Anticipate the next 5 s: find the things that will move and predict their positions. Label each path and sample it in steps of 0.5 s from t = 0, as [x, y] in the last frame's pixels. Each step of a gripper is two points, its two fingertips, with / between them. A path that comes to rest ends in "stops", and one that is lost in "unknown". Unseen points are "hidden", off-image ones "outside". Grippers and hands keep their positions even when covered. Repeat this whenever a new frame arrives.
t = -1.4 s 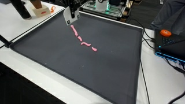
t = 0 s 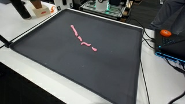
white dough scraper with markers: [63, 3] [65, 3] [66, 2] [68, 5] [73, 12] [78, 19] [83, 24] [89, 28] [95, 32] [98, 34] [98, 36]
gripper: [64, 4]/[64, 5] outside [64, 0]/[65, 1] [68, 7]/[69, 7] [73, 13]/[74, 14] [79, 19]/[80, 20] [82, 23]/[83, 23] [89, 26]/[89, 27] [95, 31]/[96, 31] [98, 34]/[99, 34] [99, 36]/[100, 36]

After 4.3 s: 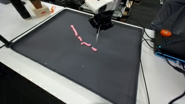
white dough scraper with markers: [98, 34] [98, 35] [98, 37] [96, 37] [89, 35] [79, 31] [71, 26] [67, 20] [66, 16] [65, 14] [66, 12]
gripper: [97, 33]/[98, 33] [99, 35]/[99, 35] [99, 37]/[100, 37] [96, 37]/[97, 37] [91, 36]/[92, 36] [80, 32]/[81, 32] [72, 27]/[73, 27] [68, 21]/[69, 21] [67, 18]/[68, 18] [67, 16]/[67, 16] [67, 14]/[67, 14]

